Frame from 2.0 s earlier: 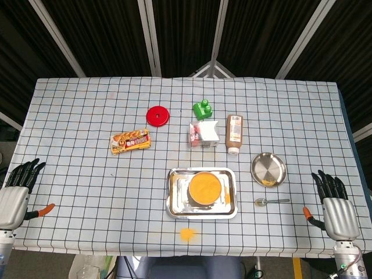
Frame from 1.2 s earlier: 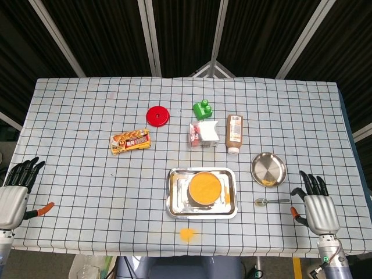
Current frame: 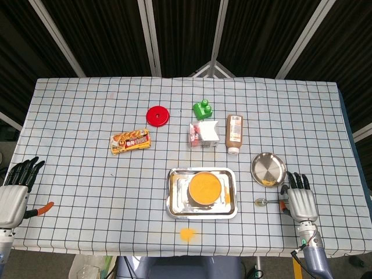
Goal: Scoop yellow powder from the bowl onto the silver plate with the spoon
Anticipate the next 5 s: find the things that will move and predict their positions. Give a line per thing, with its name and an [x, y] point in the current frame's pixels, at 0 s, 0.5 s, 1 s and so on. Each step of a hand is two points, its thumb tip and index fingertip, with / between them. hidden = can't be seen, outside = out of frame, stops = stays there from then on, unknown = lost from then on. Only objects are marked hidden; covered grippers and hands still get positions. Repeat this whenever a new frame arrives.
clear plastic spoon: [271, 202] [271, 202] [271, 202] [271, 202] [271, 202] [270, 201] [266, 198] [258, 194] [237, 190] [230, 184] [226, 188]
right hand: [281, 202]/[282, 194] [284, 203]/[284, 195] [284, 204]/[284, 197] [284, 204]/[284, 198] [284, 204]/[284, 200] [283, 204]/[283, 200] [279, 201]/[279, 197] [271, 197]/[272, 192] [252, 192]/[251, 187] [243, 186]/[242, 181] [238, 189]/[236, 184]

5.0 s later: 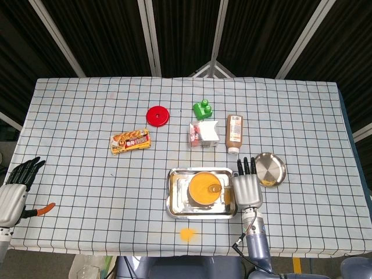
clear plastic spoon: [226, 188] [222, 188] [218, 189] stops
right hand: [238, 189]/[236, 184] [233, 189]/[231, 185] [227, 189]/[225, 184] [226, 190]/[224, 184] [230, 191]/[229, 186] [228, 192]/[227, 187] [225, 192]/[223, 187] stops

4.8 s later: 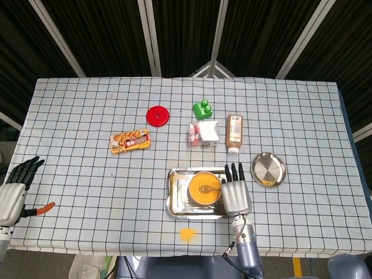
right hand: [226, 192]/[224, 187] [224, 192]/[223, 187] [224, 192]/[223, 187] [224, 192]/[223, 187] [224, 193]/[222, 187] [223, 192]/[221, 186] [221, 190]/[219, 185] stops

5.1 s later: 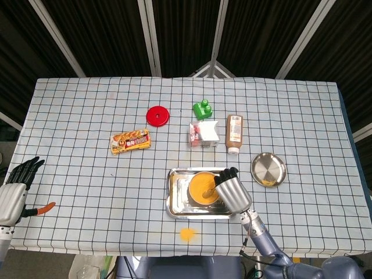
clear plastic spoon: [215, 188] [214, 182] [219, 187] [220, 189] [217, 183] [218, 180] [220, 182] [223, 186] [221, 186] [218, 185] [217, 181]
right hand: [220, 187]/[217, 183] [219, 181]/[216, 177] [224, 186]/[221, 181] [225, 188]/[222, 184] [222, 183]/[219, 178] [222, 179]/[220, 175] [225, 181]/[223, 177] [228, 186]/[226, 181] [227, 185]/[224, 180] [223, 183]/[220, 179] [222, 180]/[219, 175]

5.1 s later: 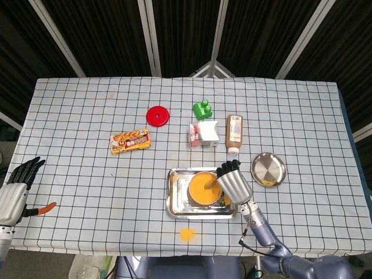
clear plastic spoon: [217, 180] [217, 177] [217, 173] [218, 171] [219, 174] [219, 177] [219, 176] [221, 173] [222, 174] [220, 179] [218, 182]
right hand: [222, 179]/[219, 174] [222, 176]/[219, 171] [222, 171]/[219, 167] [223, 170]/[220, 165] [225, 173]/[222, 169] [225, 176]/[222, 172] [225, 175]/[221, 170] [226, 172]/[223, 167] [228, 173]/[225, 168] [225, 178]/[222, 174] [222, 183]/[219, 178]

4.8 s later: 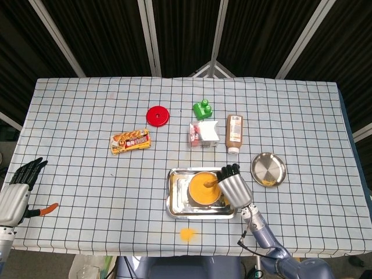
clear plastic spoon: [218, 182] [218, 183] [218, 183] [220, 186] [219, 185] [217, 179] [220, 178] [224, 182] [239, 170] [265, 168] [274, 171]
right hand: [223, 183]/[219, 178] [222, 184]/[219, 179] [224, 182]/[220, 177] [225, 184]/[221, 180] [223, 184]/[220, 180] [221, 178]/[218, 173] [224, 177]/[221, 172] [229, 180]/[225, 176] [246, 168]/[242, 163] [272, 167]/[269, 161] [281, 171]/[279, 166]

